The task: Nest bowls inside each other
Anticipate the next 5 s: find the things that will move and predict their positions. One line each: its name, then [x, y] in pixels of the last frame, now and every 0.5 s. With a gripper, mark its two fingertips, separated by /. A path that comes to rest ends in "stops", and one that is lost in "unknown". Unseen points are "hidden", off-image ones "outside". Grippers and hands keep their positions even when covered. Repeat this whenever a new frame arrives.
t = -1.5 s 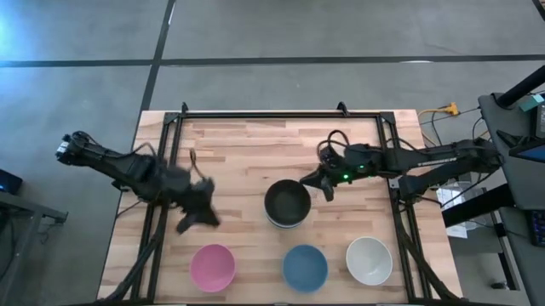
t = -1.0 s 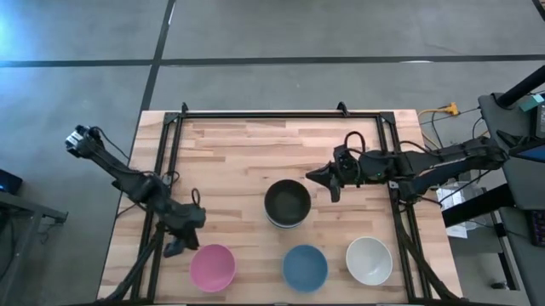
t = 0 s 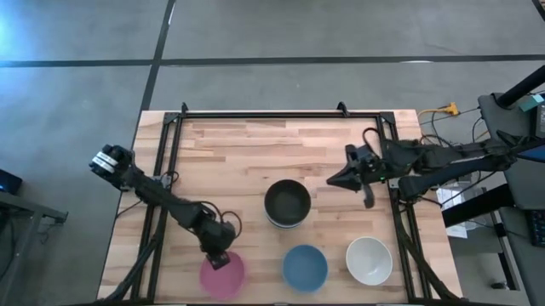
pink bowl: [222, 275] [252, 245] [281, 215] [297, 197] [292, 198] [287, 199] stops
robot's left gripper: [217, 260]/[218, 262] [255, 223]/[255, 223] [287, 183]/[287, 183] [281, 190]/[281, 190] [272, 186]/[272, 186] [272, 185]/[276, 189] [269, 174]/[276, 182] [276, 173]/[279, 180] [273, 180]/[273, 180] [268, 174]/[268, 174] [225, 191]/[225, 191]
robot's right gripper: [327, 182]/[327, 182] [353, 174]/[353, 174] [355, 174]/[355, 174] [353, 174]/[353, 174] [353, 174]/[353, 174] [353, 174]/[353, 174] [352, 175]/[352, 175] [335, 179]/[335, 179] [319, 175]/[319, 175] [320, 183]/[320, 183] [326, 230]/[326, 230]

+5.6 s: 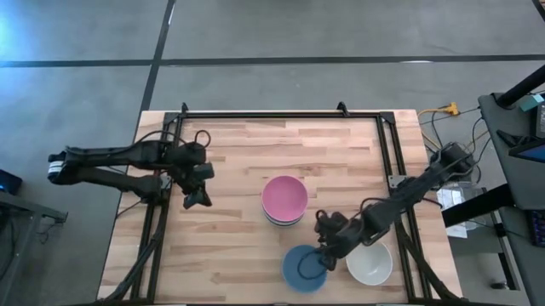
blue bowl: [305, 269] [304, 270] [304, 270] [304, 270] [305, 270] [302, 243] [299, 215] [295, 188] [288, 173] [284, 182] [279, 191]
robot's left gripper: [212, 205]/[212, 205] [212, 208]/[212, 208] [214, 208]/[214, 208] [221, 207]/[221, 207] [221, 209]/[221, 209] [221, 209]/[221, 209] [223, 208]/[223, 208] [246, 196]/[246, 196] [254, 182]/[254, 182] [246, 201]/[246, 201] [233, 212]/[233, 212]
robot's right gripper: [314, 253]/[317, 243] [311, 256]/[313, 253] [310, 215]/[310, 215] [313, 243]/[316, 235] [311, 261]/[316, 253] [313, 265]/[313, 265] [321, 235]/[321, 235] [304, 174]/[304, 174] [297, 164]/[297, 164] [293, 169]/[293, 169] [289, 173]/[289, 173]

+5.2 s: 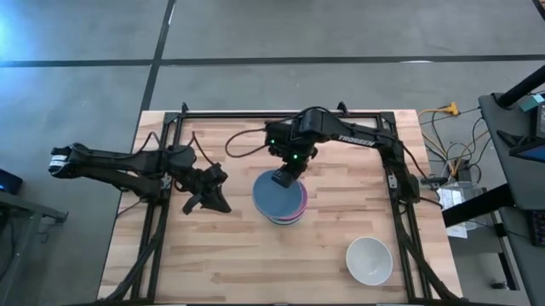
robot's left gripper: [230, 212]/[230, 212] [229, 212]/[229, 212] [228, 212]/[228, 212] [228, 212]/[228, 212] [229, 212]/[229, 212] [229, 212]/[229, 212] [229, 212]/[229, 212] [231, 213]/[231, 213] [234, 212]/[234, 212] [243, 208]/[243, 208] [243, 207]/[243, 207]
robot's right gripper: [289, 181]/[289, 181] [294, 184]/[294, 184] [293, 183]/[294, 181] [296, 177]/[301, 171] [287, 169]/[287, 169] [292, 176]/[292, 176] [284, 174]/[284, 174] [281, 174]/[281, 174] [342, 193]/[342, 193] [369, 245]/[372, 239] [367, 244]/[372, 235]

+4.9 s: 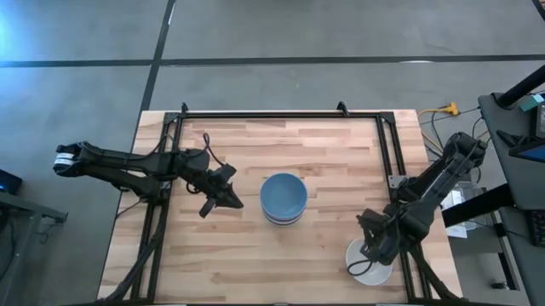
white bowl: [369, 261] [365, 270] [361, 280] [342, 265] [323, 250] [304, 230] [283, 192] [282, 187] [286, 191] stops
robot's left gripper: [243, 207]/[243, 207] [243, 207]/[243, 207] [243, 206]/[243, 206] [244, 206]/[244, 206] [244, 206]/[244, 206] [242, 206]/[242, 206] [235, 213]/[235, 213] stops
robot's right gripper: [367, 241]/[373, 232] [372, 249]/[375, 241] [360, 259]/[361, 256] [362, 259]/[362, 259] [352, 258]/[352, 258] [309, 203]/[309, 203] [293, 165]/[293, 165] [294, 169]/[294, 169] [297, 171]/[297, 171] [299, 174]/[299, 173] [297, 178]/[299, 173]

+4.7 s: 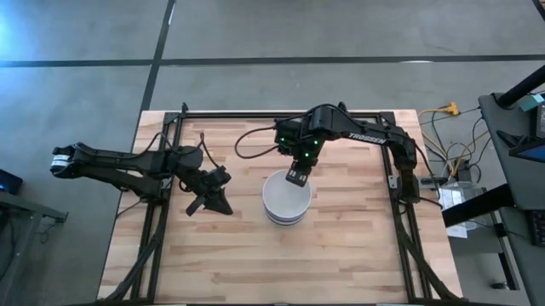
robot's left gripper: [232, 214]/[232, 214] [232, 214]/[232, 214] [233, 213]/[233, 213] [233, 213]/[233, 214] [233, 214]/[233, 214] [244, 197]/[244, 197] [271, 194]/[271, 194] [281, 194]/[281, 194] [280, 192]/[280, 192] [276, 189]/[276, 189] [257, 159]/[257, 159]
robot's right gripper: [298, 175]/[299, 174] [295, 175]/[297, 169] [284, 168]/[284, 168] [288, 170]/[288, 170] [288, 170]/[288, 170] [296, 189]/[296, 189] [296, 180]/[296, 180] [299, 179]/[299, 179] [300, 180]/[300, 180] [303, 176]/[303, 176] [323, 146]/[323, 146]

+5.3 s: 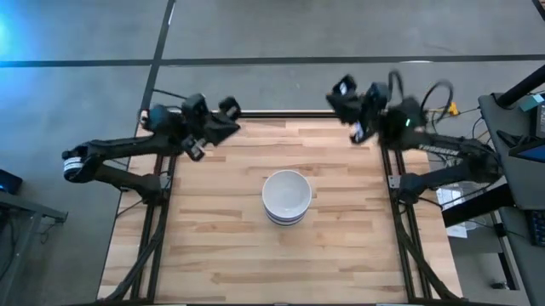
robot's left gripper: [239, 129]/[239, 129] [197, 118]/[197, 118] [204, 144]/[204, 144] [213, 163]/[213, 163] [211, 167]/[211, 167] [209, 175]/[209, 175] [217, 186]/[217, 186] [221, 189]/[221, 189] stops
robot's right gripper: [329, 96]/[329, 96] [384, 90]/[384, 90] [380, 126]/[380, 126] [371, 153]/[371, 153] [357, 154]/[357, 154] [354, 154]/[354, 154] [353, 155]/[353, 155] [344, 165]/[344, 165] stops

